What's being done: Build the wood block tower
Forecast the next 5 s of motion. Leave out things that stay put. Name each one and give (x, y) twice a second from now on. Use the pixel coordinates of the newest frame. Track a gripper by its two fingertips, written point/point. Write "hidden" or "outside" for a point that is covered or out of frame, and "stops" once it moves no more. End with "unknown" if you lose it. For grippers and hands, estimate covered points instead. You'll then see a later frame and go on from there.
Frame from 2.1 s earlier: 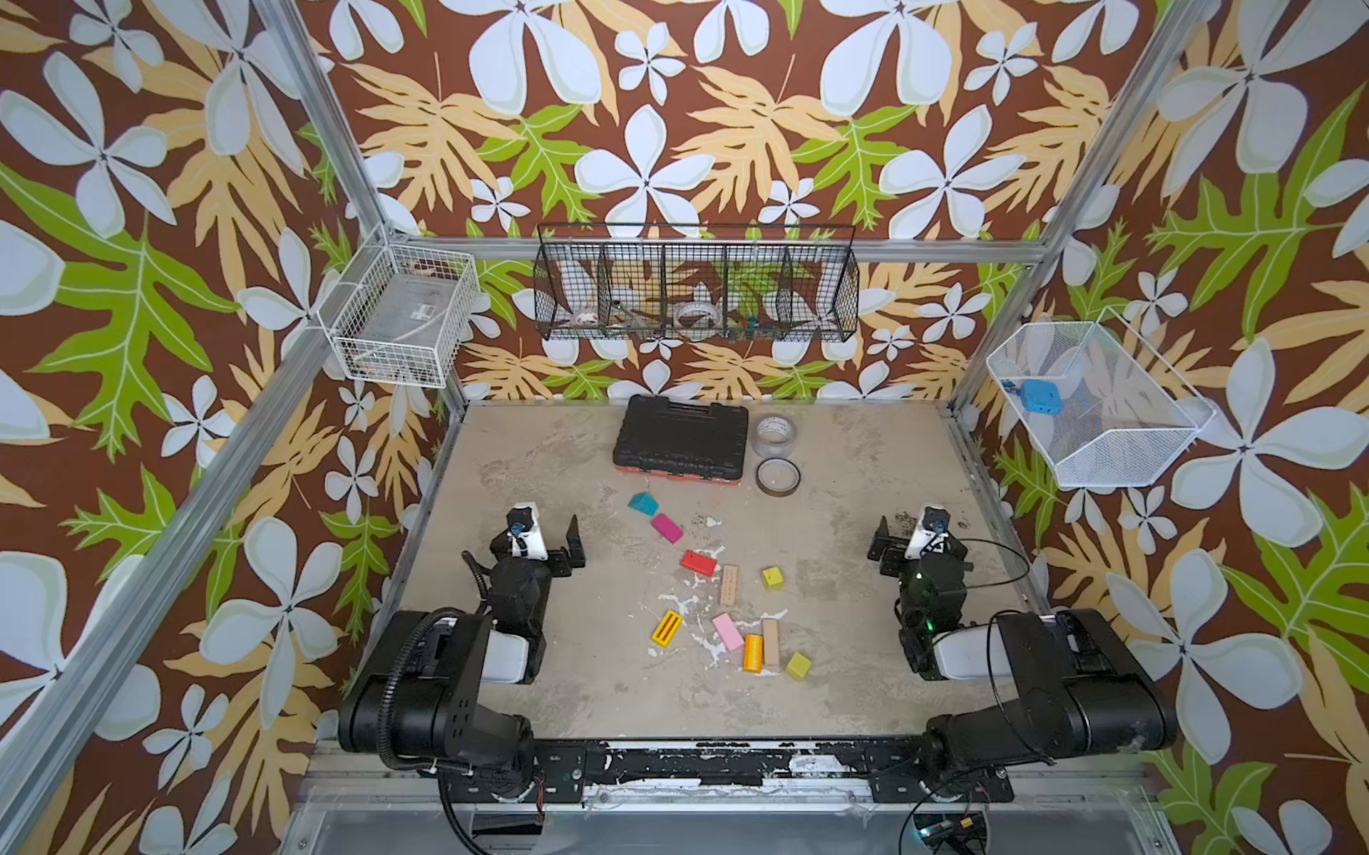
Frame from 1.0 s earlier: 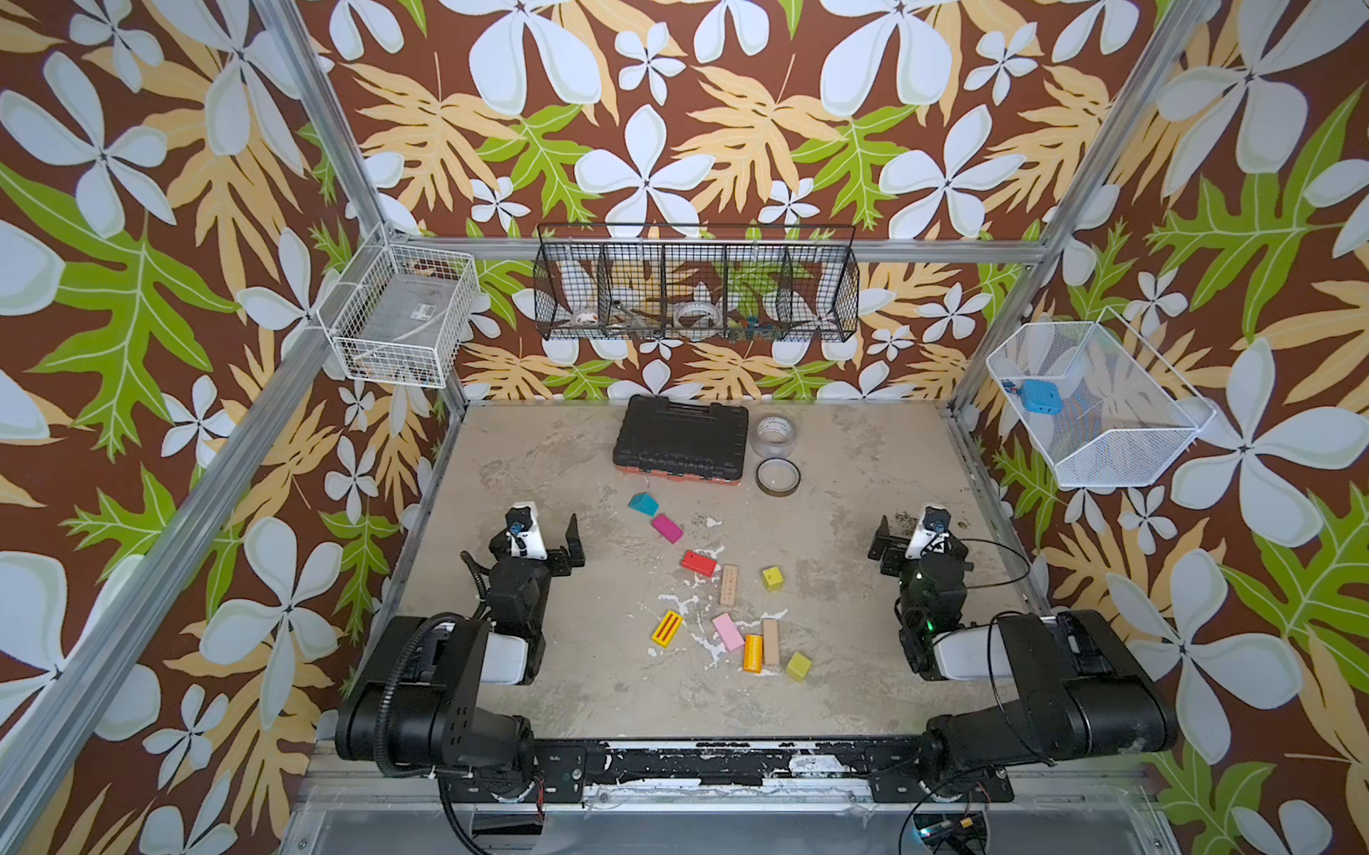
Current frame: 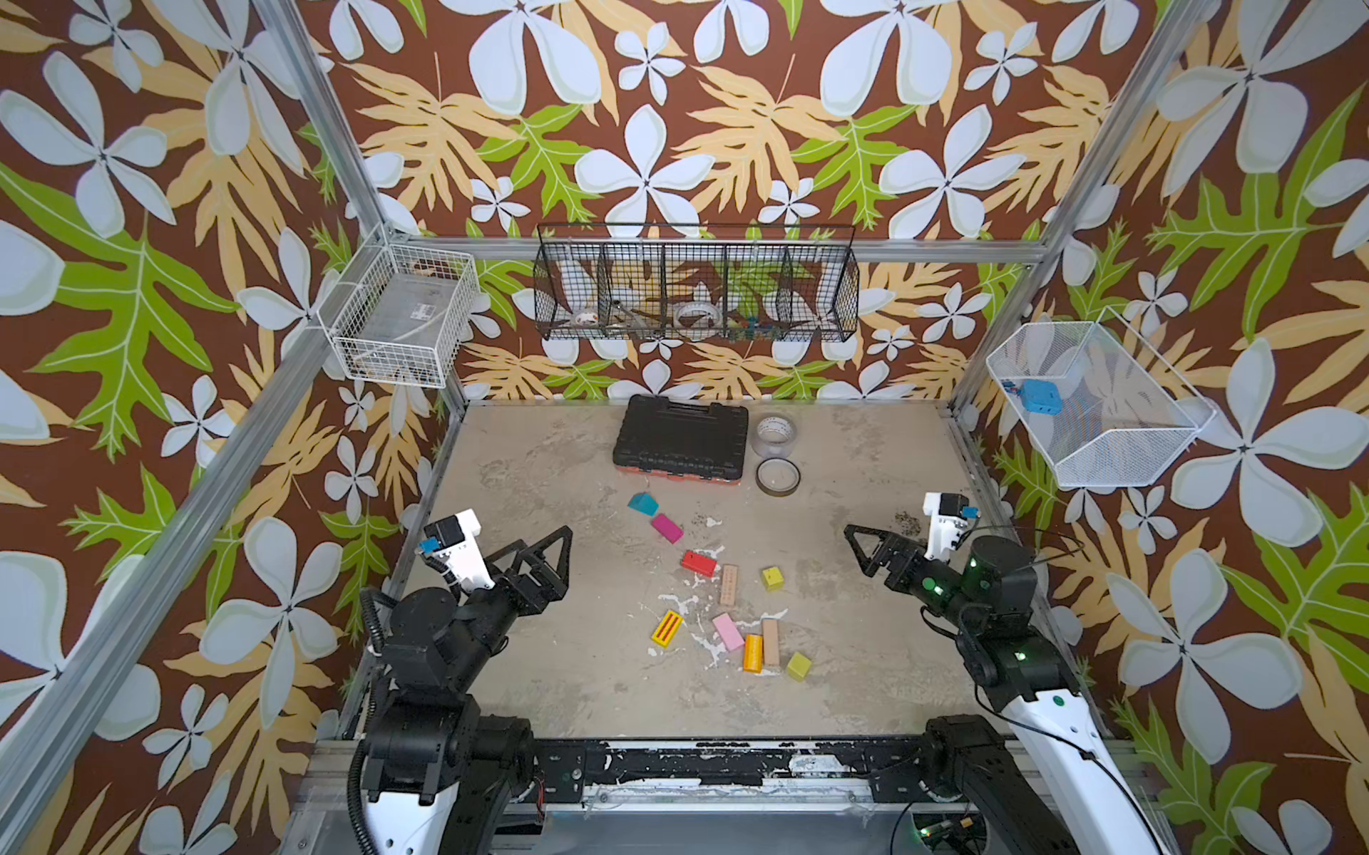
robot's left gripper: (524, 541)/(568, 529) (520, 551)/(570, 536) (534, 556)/(583, 543) (533, 556)/(582, 543) (531, 555)/(579, 544) (529, 555)/(578, 544) (528, 555)/(577, 544) (534, 556)/(583, 546) (553, 558)/(600, 553) stops
robot's right gripper: (848, 528)/(880, 540) (759, 598)/(799, 583) (750, 614)/(779, 601) (761, 629)/(785, 619) (754, 641)/(776, 632) (768, 643)/(788, 635) (772, 646)/(792, 638) (789, 630)/(796, 628) (827, 560)/(835, 560) stops

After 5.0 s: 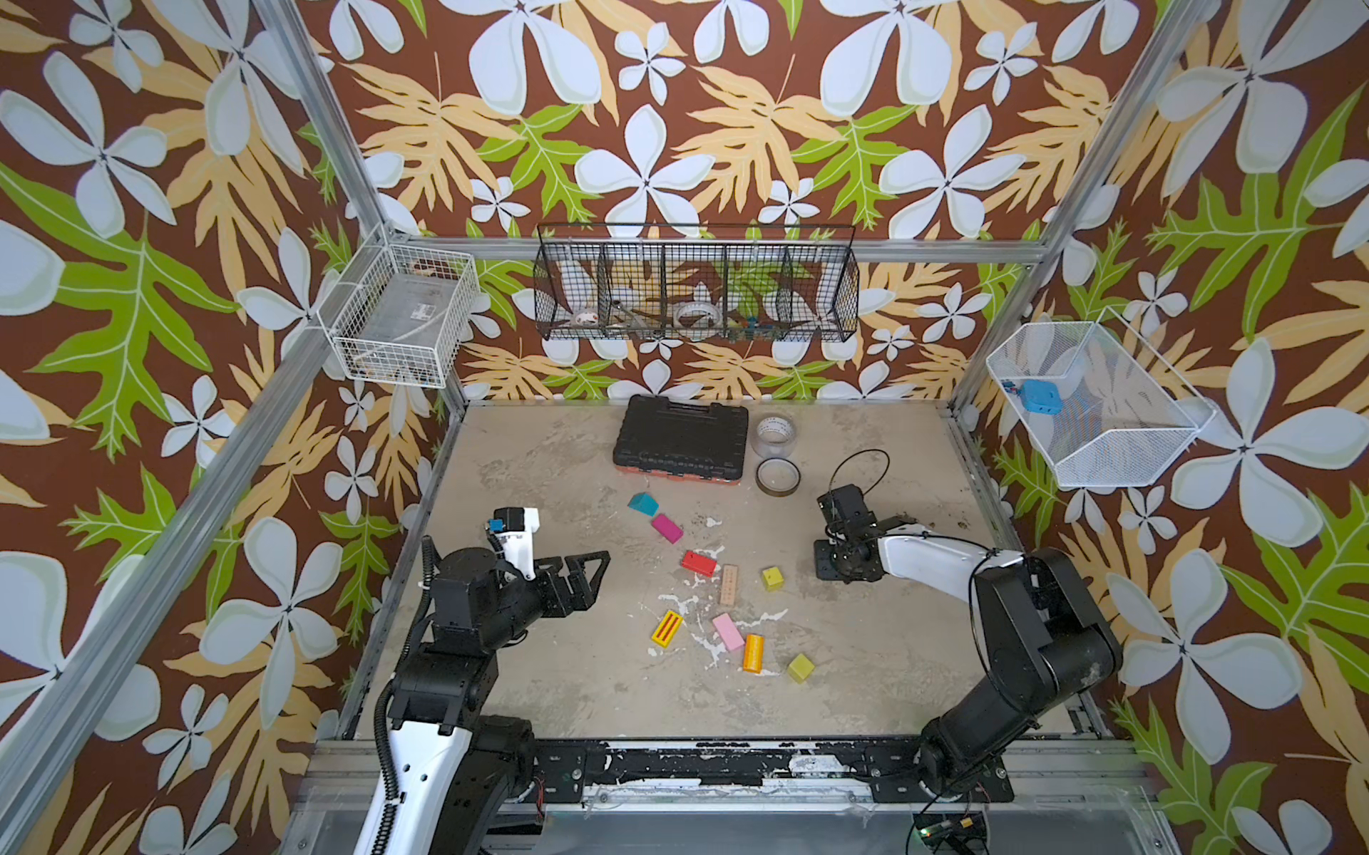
robot's left gripper: (563, 560)/(609, 555) (563, 559)/(608, 556) (560, 559)/(606, 554) (513, 535)/(562, 514) (549, 565)/(586, 538) (650, 584)/(684, 582) (683, 591)/(714, 594) (705, 591)/(734, 594) (701, 593)/(730, 597) (709, 585)/(737, 590) (711, 585)/(740, 591)
robot's right gripper: (830, 566)/(838, 566) (828, 568)/(846, 568) (829, 558)/(861, 560) (827, 545)/(857, 548) (832, 553)/(880, 560) (802, 586)/(840, 580) (793, 549)/(819, 544) (791, 540)/(814, 537) (798, 578)/(835, 577) (811, 600)/(856, 602) (811, 597)/(857, 599)

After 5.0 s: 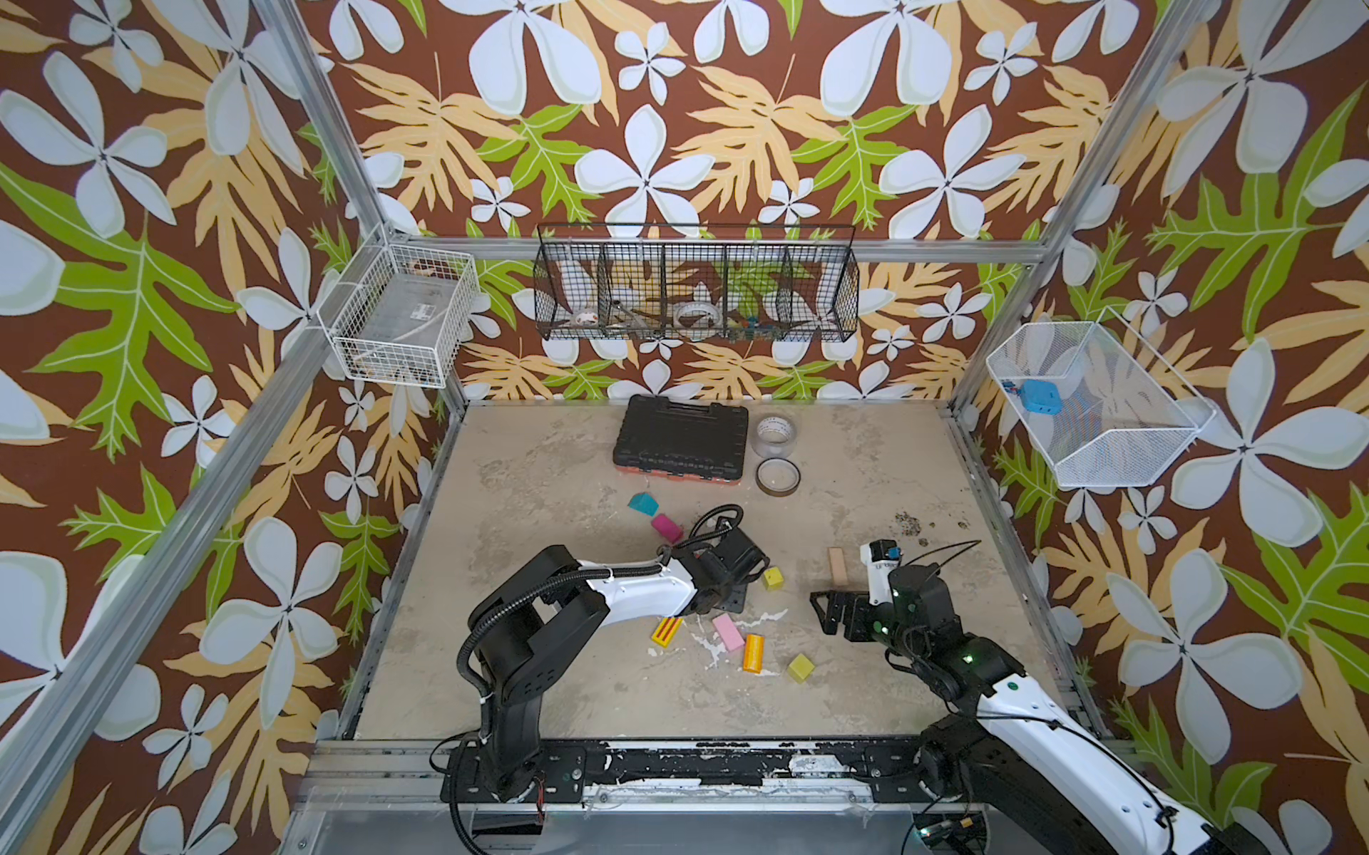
robot's left gripper: (711, 585)/(740, 591) (717, 581)/(735, 585) (722, 583)/(737, 586) (779, 557)/(794, 560) (808, 562)/(823, 564) (805, 575)/(820, 575) (808, 573)/(823, 572) (806, 571)/(826, 570) (781, 558)/(814, 558) (631, 539)/(684, 536) (536, 535)/(590, 511)
robot's right gripper: (811, 597)/(857, 599) (811, 599)/(856, 600) (810, 599)/(856, 601) (812, 595)/(858, 597) (831, 585)/(881, 594) (837, 585)/(887, 595) (840, 585)/(893, 597) (841, 584)/(893, 597) (838, 585)/(889, 597) (827, 586)/(873, 596) (826, 578)/(867, 584)

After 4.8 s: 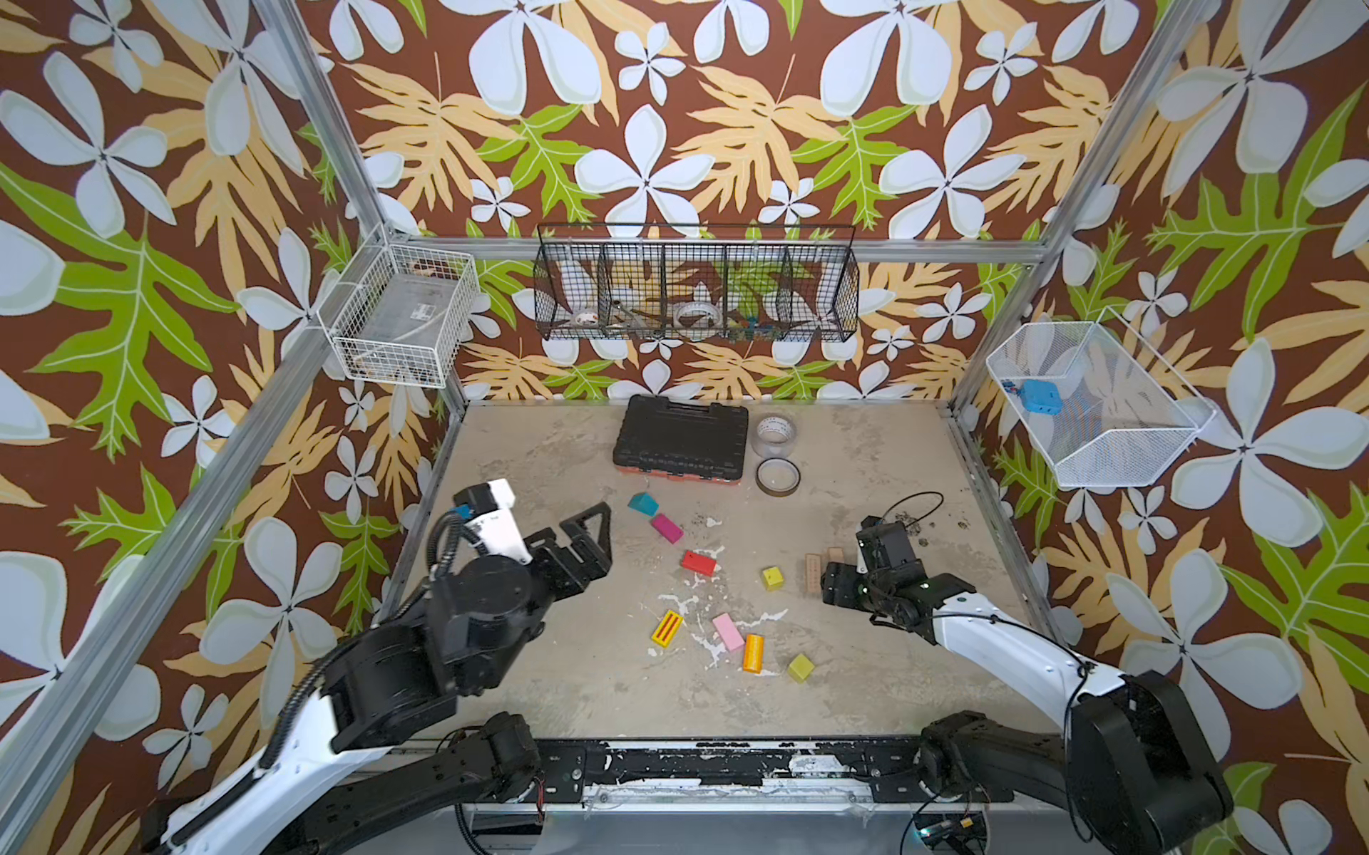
robot's left gripper: (557, 532)/(611, 509) (540, 523)/(598, 501) (529, 523)/(589, 499) (532, 522)/(591, 500) (486, 532)/(551, 513) (573, 556)/(638, 561) (597, 557)/(656, 567) stops

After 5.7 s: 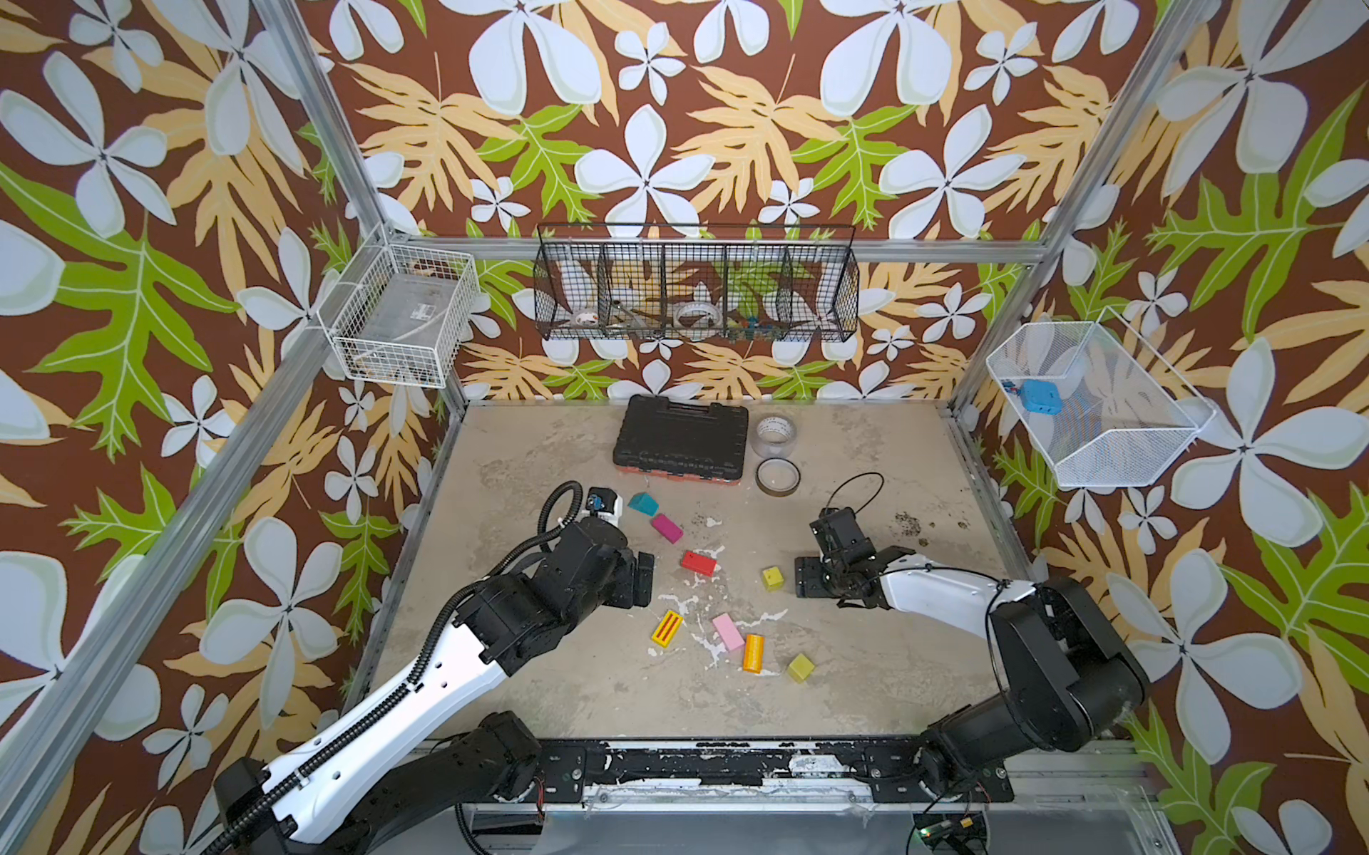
robot's right gripper: (797, 579)/(836, 580) (792, 571)/(830, 572) (799, 575)/(833, 576) (805, 578)/(834, 579) (803, 581)/(838, 582) (798, 582)/(843, 583) (735, 621)/(772, 603) (722, 648)/(757, 628) (714, 648)/(741, 632) (718, 644)/(734, 635) (731, 623)/(743, 617)

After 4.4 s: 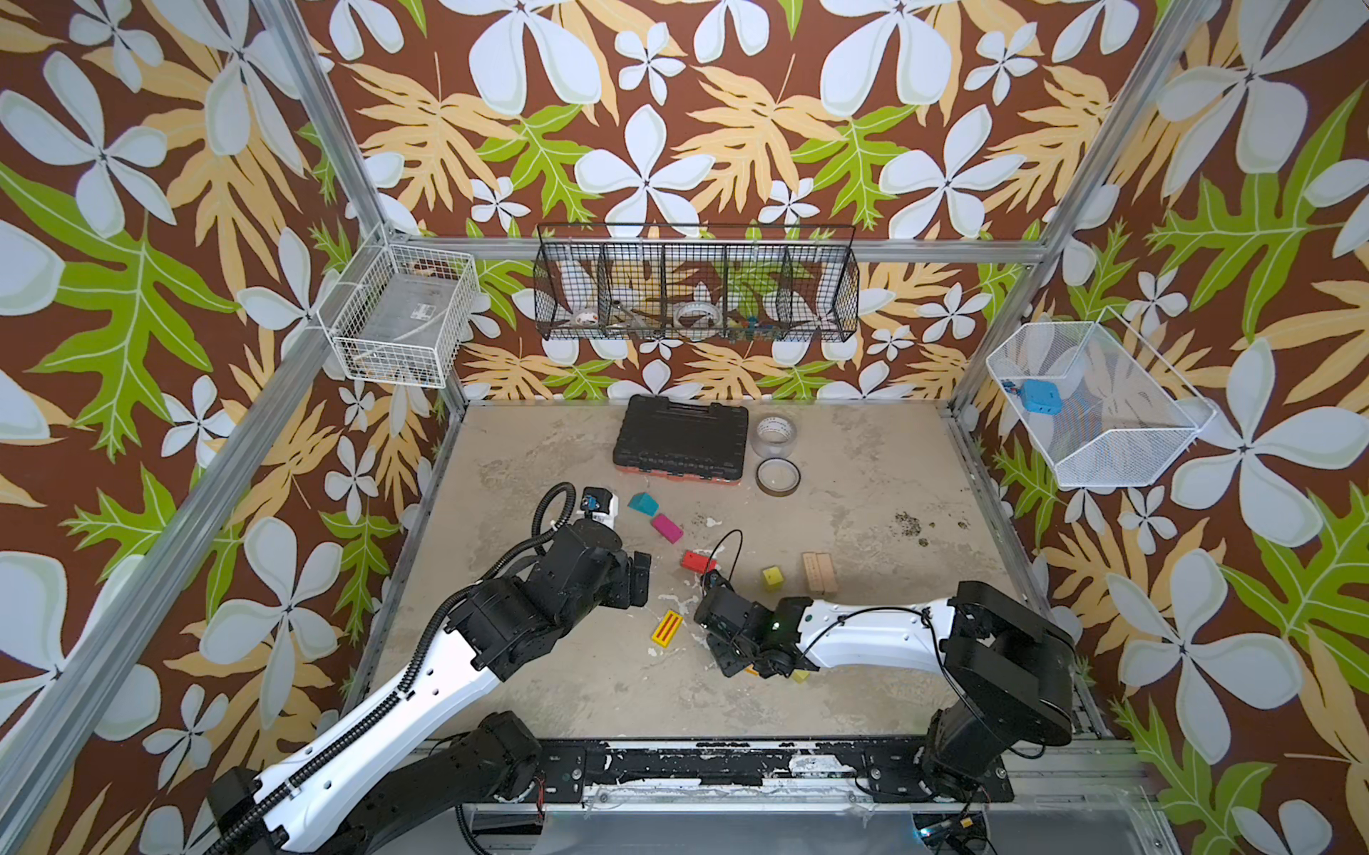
robot's right gripper: (717, 645)/(735, 634) (721, 631)/(734, 624) (775, 632)/(788, 627) (772, 634)/(799, 625) (782, 636)/(810, 629) (806, 630)/(833, 628) (797, 631)/(837, 629) (785, 627)/(832, 621) (780, 621)/(823, 612) (775, 616)/(808, 608) (776, 613)/(804, 606)

